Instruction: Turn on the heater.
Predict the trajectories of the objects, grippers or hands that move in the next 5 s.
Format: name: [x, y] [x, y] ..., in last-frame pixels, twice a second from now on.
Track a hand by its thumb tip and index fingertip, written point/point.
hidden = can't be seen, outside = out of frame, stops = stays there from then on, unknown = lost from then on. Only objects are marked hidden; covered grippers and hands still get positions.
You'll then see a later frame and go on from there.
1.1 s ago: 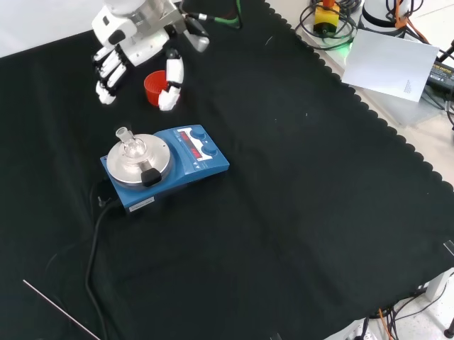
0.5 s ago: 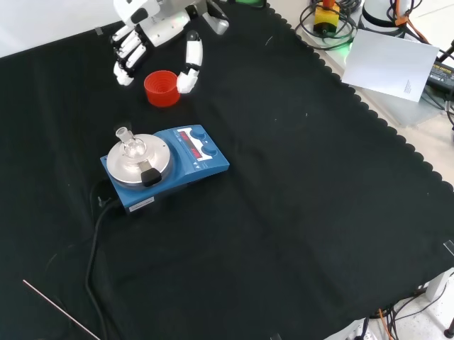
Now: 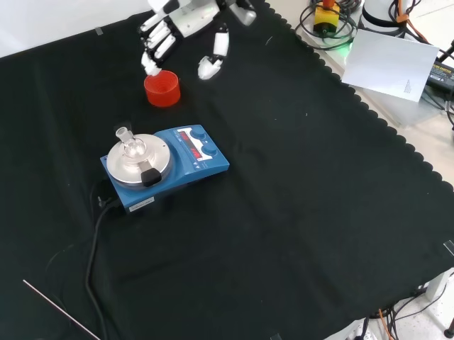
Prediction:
white five-fingered robot hand: [203, 76]/[153, 72] [219, 66]/[172, 65] [227, 60]/[188, 68] [230, 62]/[194, 79] [235, 77]/[199, 99] [234, 90]/[201, 114] [233, 100]/[201, 125] [235, 111]/[204, 137] [236, 115]/[207, 141] stops

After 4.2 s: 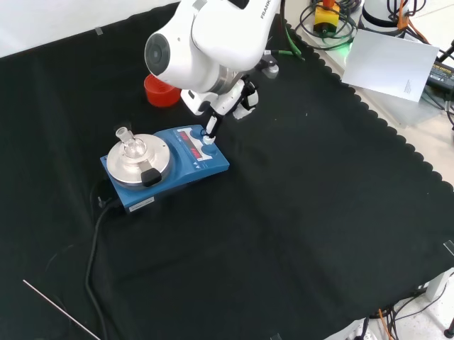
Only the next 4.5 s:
white five-fingered robot hand: [237, 117]/[208, 142] [236, 117]/[207, 142] [235, 117]/[206, 142] [233, 117]/[206, 142] [233, 117]/[206, 144] [233, 118]/[206, 144] [233, 119]/[205, 145] [232, 117]/[203, 143] [231, 114]/[201, 139] [231, 113]/[200, 137]

